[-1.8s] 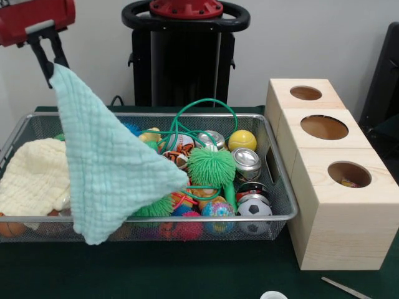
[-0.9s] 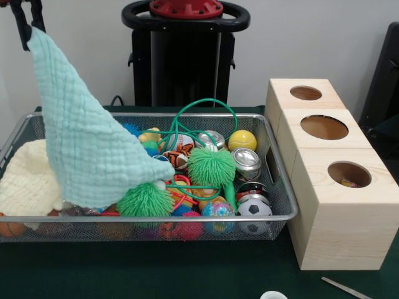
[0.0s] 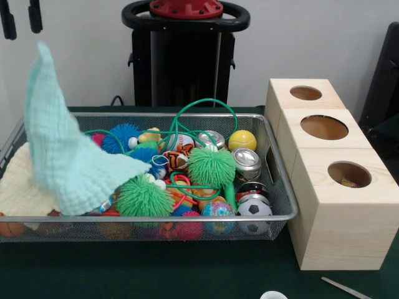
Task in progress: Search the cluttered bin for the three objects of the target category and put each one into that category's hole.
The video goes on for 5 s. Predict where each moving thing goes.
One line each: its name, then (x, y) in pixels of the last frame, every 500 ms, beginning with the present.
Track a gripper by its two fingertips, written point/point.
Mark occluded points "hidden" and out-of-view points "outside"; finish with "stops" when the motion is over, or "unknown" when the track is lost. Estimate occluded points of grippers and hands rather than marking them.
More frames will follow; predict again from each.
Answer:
light blue cloth: (72, 151) (62, 171) stops
gripper: (25, 33)/(17, 36) (38, 31)/(11, 39) (102, 38)/(80, 48) (174, 78)/(157, 88) (179, 109)/(163, 121) (170, 122)/(155, 134) (167, 130)/(154, 142) (177, 135)/(168, 149) (180, 143)/(175, 157) (182, 149)/(179, 162) (180, 149)/(178, 163)

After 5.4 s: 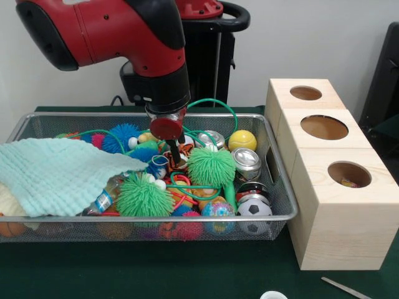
tiger plush toy: (180, 157) (181, 156) (181, 156) (193, 131) (206, 99) (233, 74) (259, 64) (264, 58) (285, 62) (302, 65) (304, 80)
gripper: (184, 146)/(182, 160) (190, 145)/(189, 159) (189, 153)/(189, 155) (195, 133)/(195, 133) (218, 88)/(218, 88) (251, 64)/(251, 64) (272, 55)/(272, 55) (271, 51)/(271, 51) (302, 56)/(302, 56) (322, 58)/(322, 58) (313, 76)/(313, 76)

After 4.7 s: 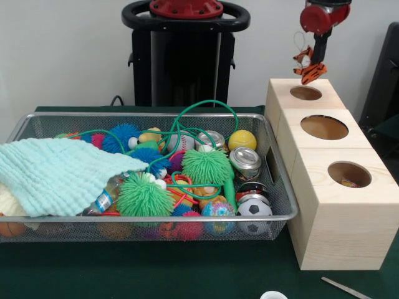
tiger plush toy: (309, 66) (303, 84) (302, 89) stops
gripper: (318, 63)/(318, 63) (310, 82)/(310, 82) (308, 89)/(307, 89) (315, 82)/(304, 88) (318, 60)/(306, 65) (316, 51)/(309, 54) (303, 59)/(303, 59) (284, 74)/(284, 74) (280, 78)/(280, 78) (288, 71)/(288, 71) (297, 74)/(297, 74)

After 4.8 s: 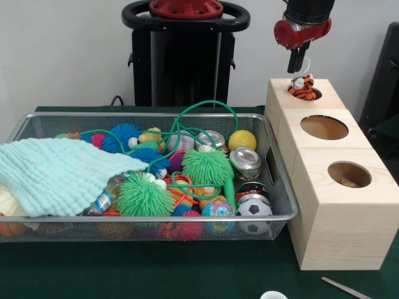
tiger plush toy: (303, 90) (303, 90) (303, 90) (304, 90) (304, 90) (308, 90) (314, 89) (304, 98) (300, 99) stops
gripper: (294, 72)/(294, 72) (298, 79)/(298, 79) (298, 84)/(298, 84) (299, 84)/(299, 84) (300, 85)/(300, 85) (307, 83)/(307, 83) (317, 75)/(317, 75) (328, 67)/(328, 67) (326, 65)/(326, 65) (319, 75)/(314, 77) (308, 79)/(291, 82)

